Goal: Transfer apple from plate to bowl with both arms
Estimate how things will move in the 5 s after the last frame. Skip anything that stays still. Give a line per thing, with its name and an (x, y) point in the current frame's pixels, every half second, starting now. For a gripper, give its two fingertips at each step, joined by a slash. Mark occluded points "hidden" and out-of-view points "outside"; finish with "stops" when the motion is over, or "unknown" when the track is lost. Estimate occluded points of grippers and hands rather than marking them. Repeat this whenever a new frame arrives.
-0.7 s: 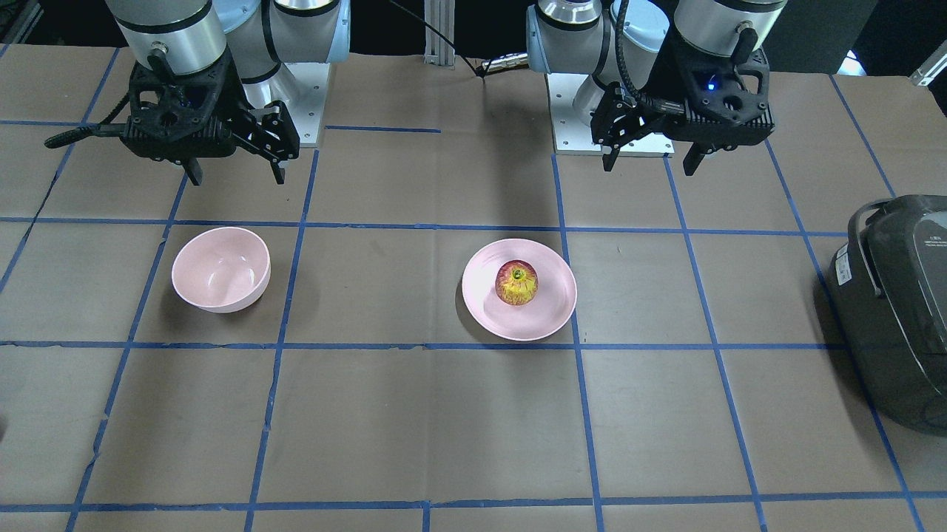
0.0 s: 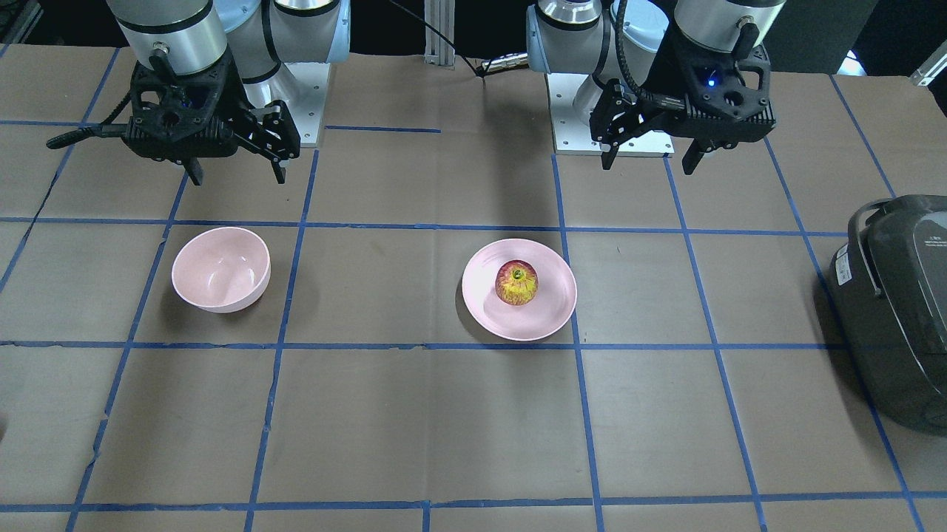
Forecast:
red-yellow apple: (516, 282) (516, 282) (516, 282) (516, 282) (516, 282) (516, 277) (515, 272) (490, 265) (446, 256) (403, 247) (385, 256)
pink bowl: (220, 269) (220, 269) (222, 269) (225, 269) (232, 269) (280, 263) (329, 258) (350, 257) stops
robot's left gripper: (681, 170)/(607, 165) (651, 205)/(583, 203) (593, 250)/(536, 249) (549, 269)/(496, 264) (541, 282)/(490, 278) (538, 286)/(490, 282) (534, 286)/(495, 283) (522, 253)/(477, 253) (488, 232)/(440, 231) (421, 245)/(377, 249) (365, 240)/(325, 249)
robot's right gripper: (279, 183)/(204, 185) (231, 214)/(161, 215) (187, 256)/(125, 258) (206, 273)/(158, 277) (197, 276)/(192, 277) (243, 263)/(241, 263) (316, 259)/(314, 260) (311, 264)/(309, 264) (300, 277)/(274, 278) (222, 251)/(151, 247) (183, 240)/(107, 229)

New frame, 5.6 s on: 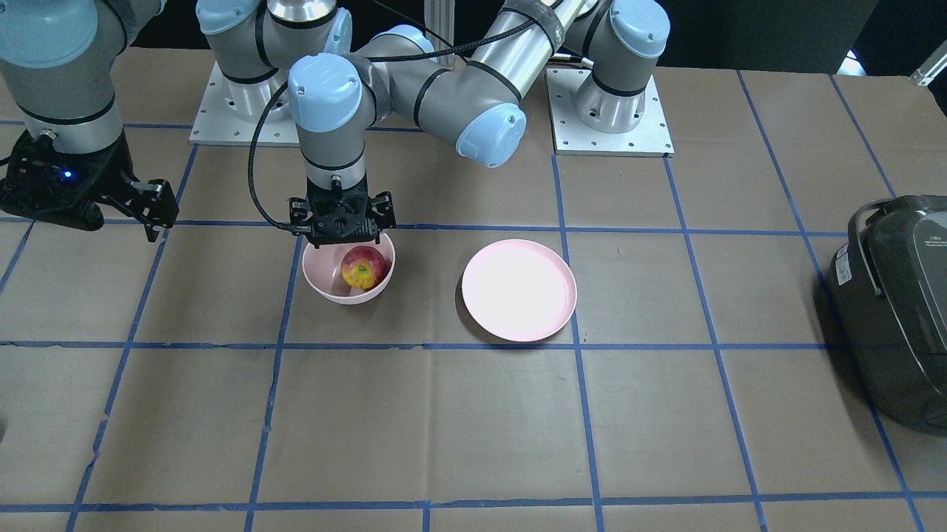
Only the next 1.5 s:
robot's left gripper: (375, 240)/(320, 244) (443, 215)/(383, 210) (531, 196)/(465, 186) (611, 169)/(542, 157)
robot's right gripper: (152, 237)/(76, 220) (193, 239)/(122, 229) (241, 216)/(170, 214) (279, 198)/(203, 197)

